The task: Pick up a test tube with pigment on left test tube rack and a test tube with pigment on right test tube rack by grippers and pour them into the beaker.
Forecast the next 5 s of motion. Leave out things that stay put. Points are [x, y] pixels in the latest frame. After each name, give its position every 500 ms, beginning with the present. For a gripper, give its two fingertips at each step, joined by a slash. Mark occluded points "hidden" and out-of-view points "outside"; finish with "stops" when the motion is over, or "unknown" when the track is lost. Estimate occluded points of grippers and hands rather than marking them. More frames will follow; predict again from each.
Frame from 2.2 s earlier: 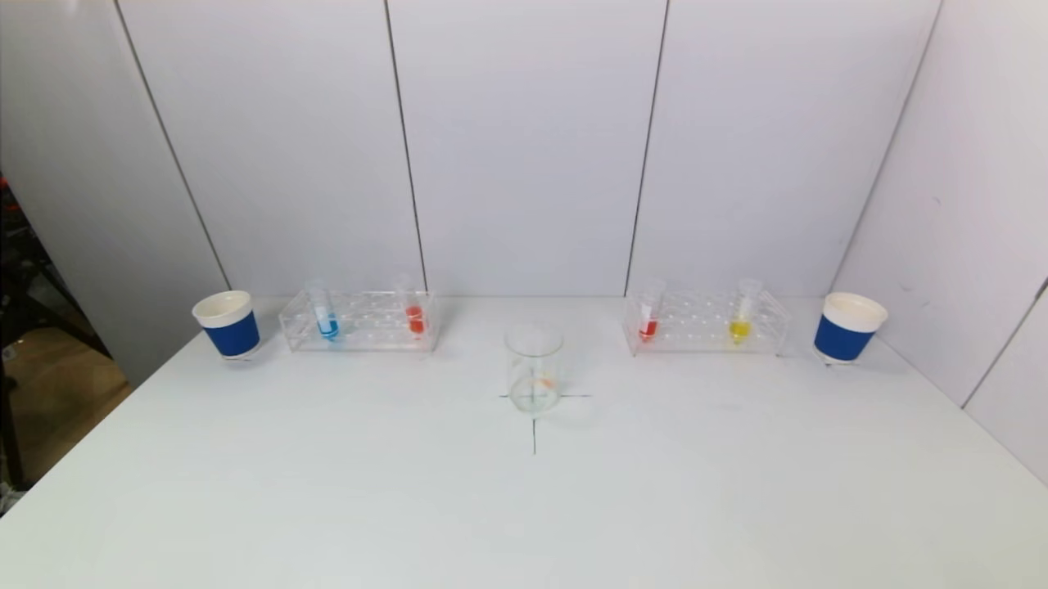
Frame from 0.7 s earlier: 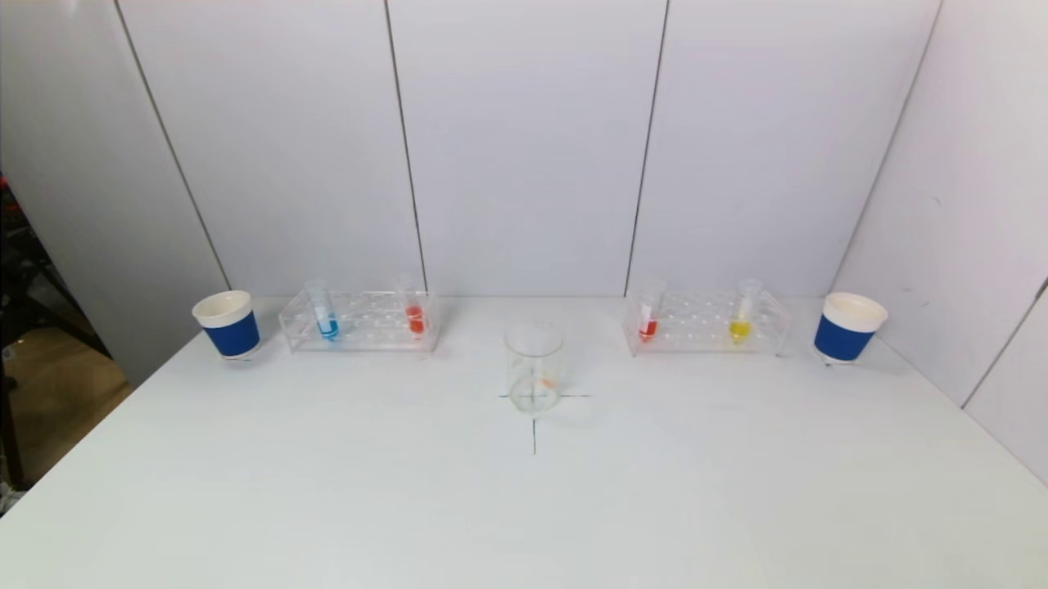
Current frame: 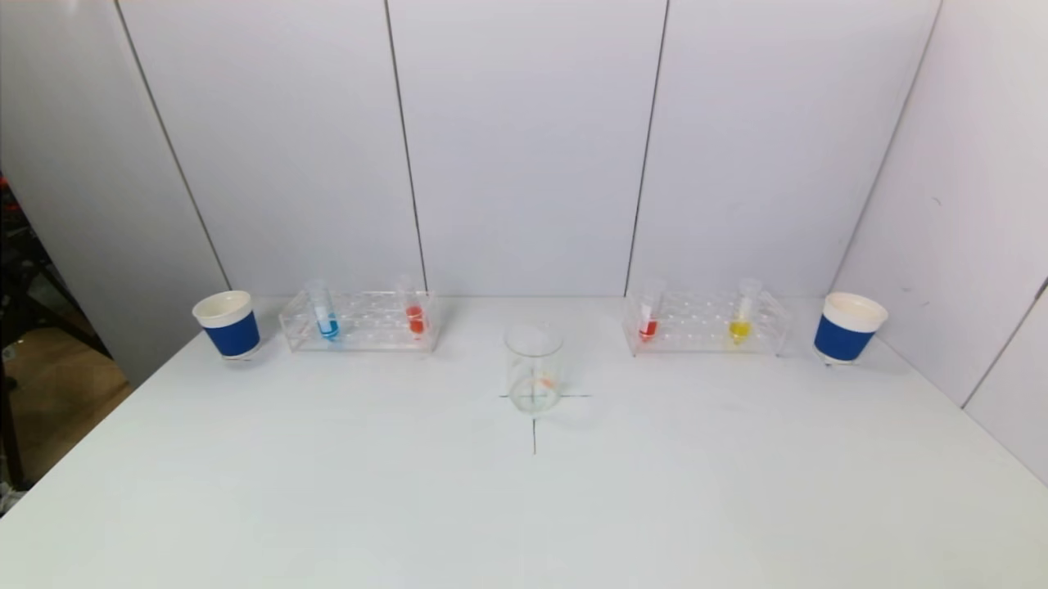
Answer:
robot's left gripper: outside outside/[64, 294] [140, 242]/[237, 252] [250, 265]/[323, 274] [318, 282]/[383, 292] [348, 290]/[409, 301] [360, 288]/[420, 298] [369, 285]/[427, 295] [369, 281]/[427, 290] stops

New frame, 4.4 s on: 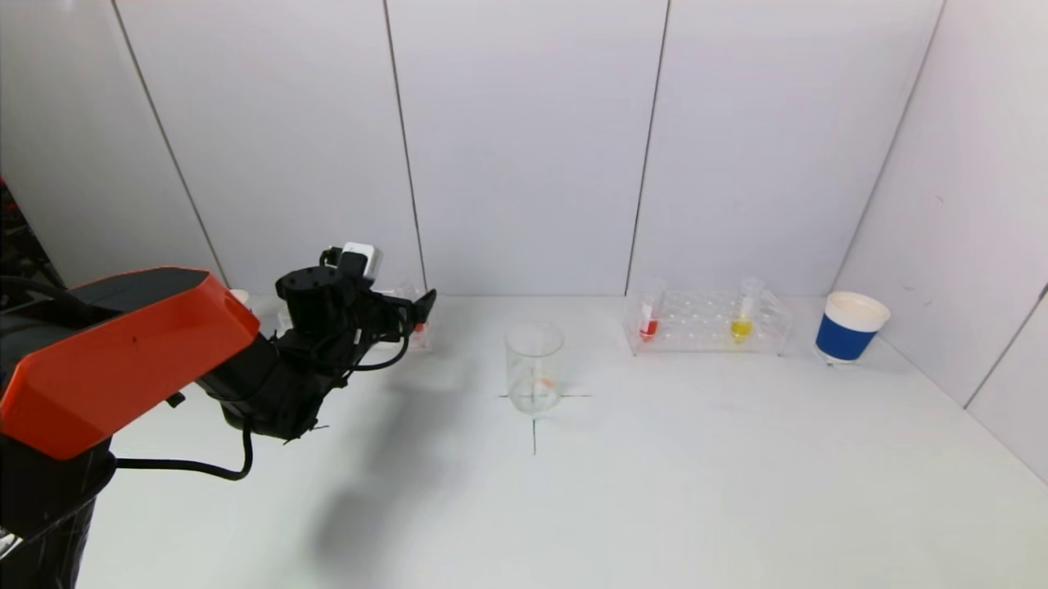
robot's left gripper: [369, 276]/[428, 285] [372, 275]/[429, 283] [375, 277]/[432, 285] [379, 278]/[436, 285] [385, 280]/[441, 287] [380, 275]/[438, 282] [381, 279]/[438, 285] [381, 281]/[438, 287] [381, 280]/[438, 286] [380, 278]/[438, 285] [395, 279]/[423, 282]

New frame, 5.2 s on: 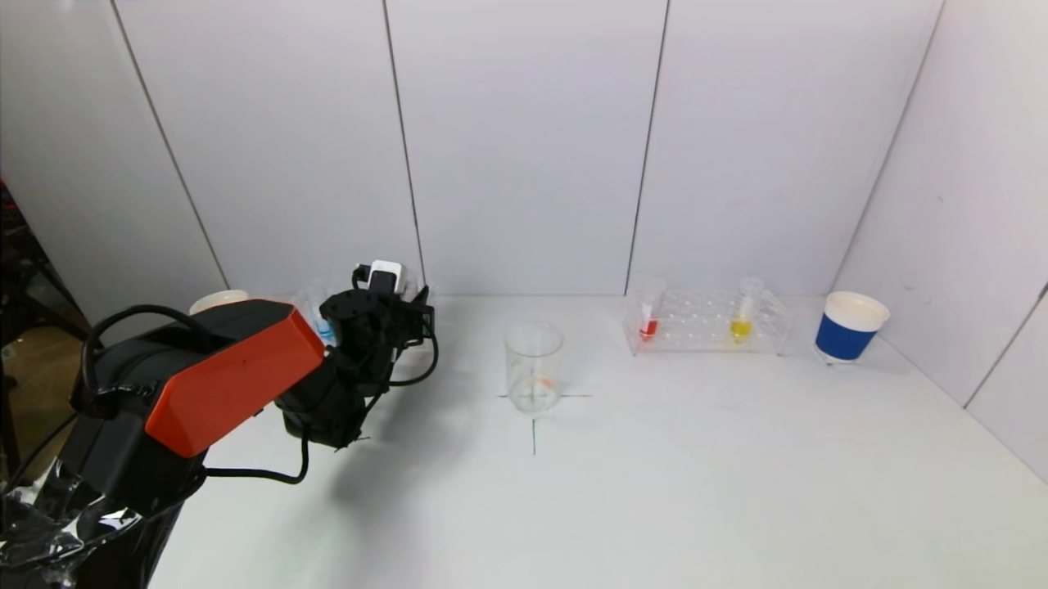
test tube with orange-red pigment: [413, 306] [413, 306] [412, 300] [406, 283] [405, 281] [404, 278] [400, 261] [398, 249] [412, 244] [442, 242] [460, 243]
robot's left gripper: [402, 279]/[417, 281] [402, 279]/[417, 280] [401, 275]/[416, 277] [395, 259]/[411, 260] [394, 255]/[410, 257] [395, 256]/[411, 257] [392, 238]/[408, 240] [389, 225]/[406, 226] [401, 216]/[419, 219] [442, 217]/[458, 222] [469, 217]/[483, 223]

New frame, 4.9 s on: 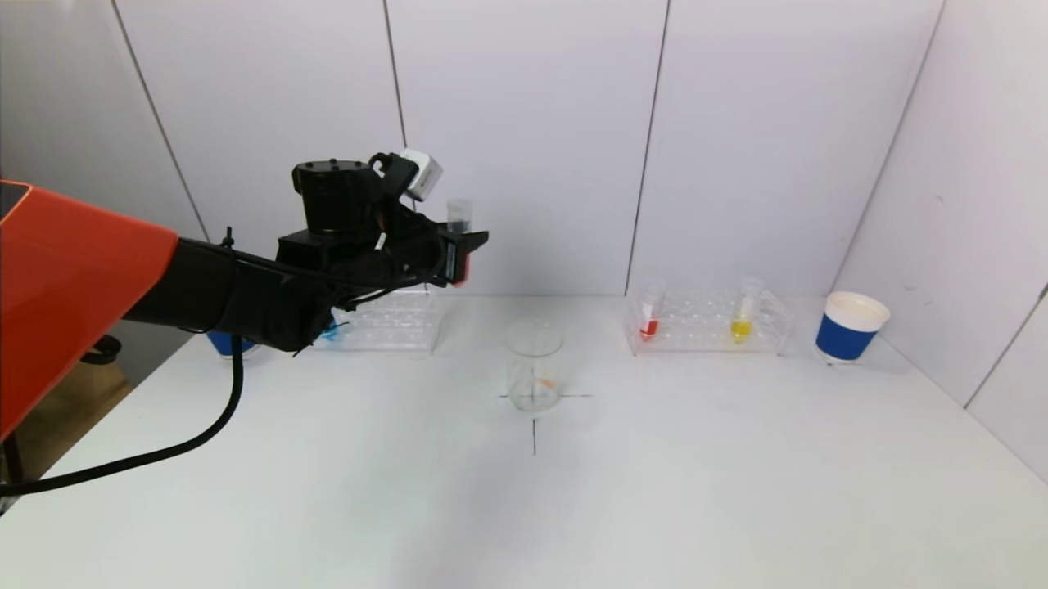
test tube with orange-red pigment: [458, 242] [471, 248] [479, 258] [486, 268] [495, 272] [510, 265] [516, 262] stops
robot's left gripper: [466, 215]/[481, 221] [483, 224]/[496, 234] [491, 233]/[500, 246] [504, 247]/[510, 262] [511, 255]/[514, 272] [526, 247]/[527, 265] [534, 243]/[533, 260] [537, 237]/[535, 254] stops

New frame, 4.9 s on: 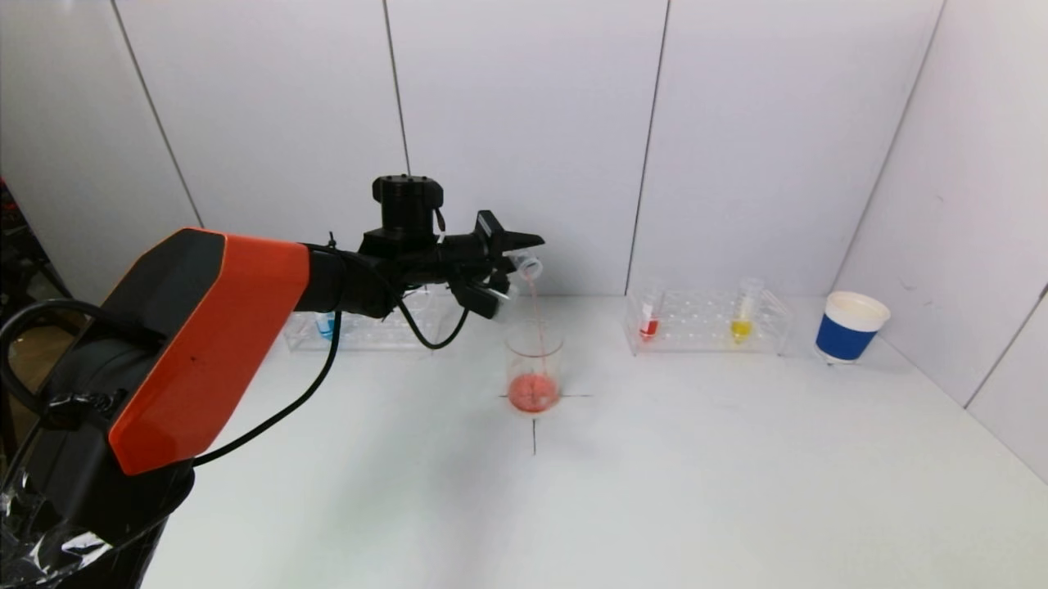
test tube with orange-red pigment: [521, 259] [521, 259] [521, 259] [518, 248] [504, 217] [479, 189] [435, 151] [371, 146] [308, 164] [250, 186] [206, 212]
robot's left gripper: [541, 233]/[536, 248] [541, 233]/[536, 247] [541, 232]/[536, 247] [537, 223]/[533, 239] [513, 189]/[515, 208] [483, 171]/[491, 189] [443, 121]/[457, 131] [367, 113]/[386, 116] [266, 126]/[287, 125] [202, 143]/[224, 140] [180, 178]/[200, 174]

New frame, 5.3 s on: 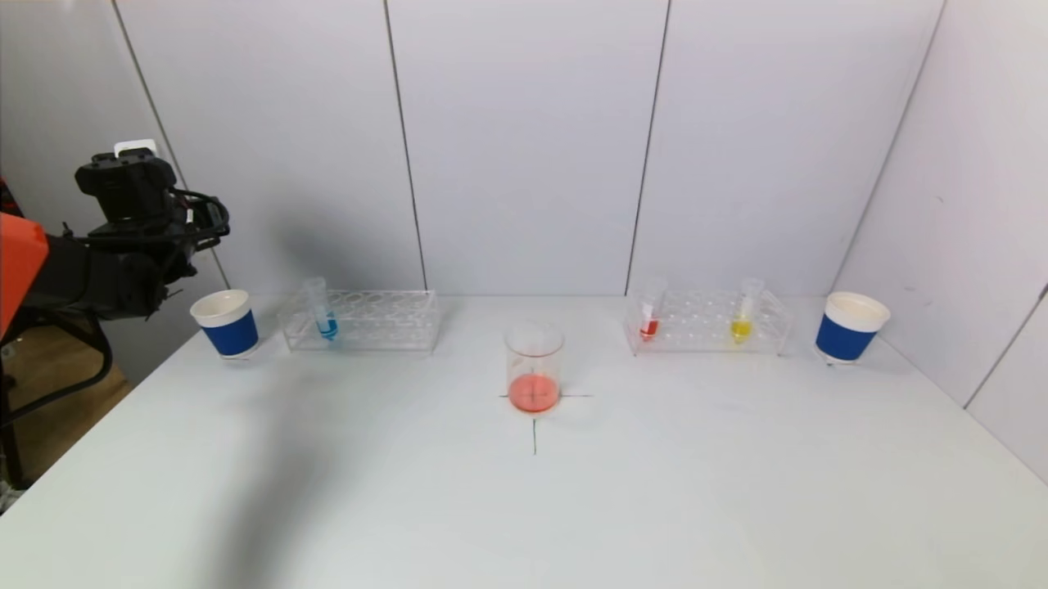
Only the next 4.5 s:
test tube with orange-red pigment: [200, 234] [214, 268] [220, 286] [224, 296] [226, 304] [226, 311] stops
robot's left gripper: [173, 204]/[192, 200] [186, 239]/[205, 235] [191, 258]/[210, 254] [195, 269]/[214, 265] [195, 271]/[214, 267] [189, 273]/[217, 266] [163, 277]/[231, 262] [153, 260]/[226, 246] [127, 197]/[213, 188] [103, 155]/[218, 152]

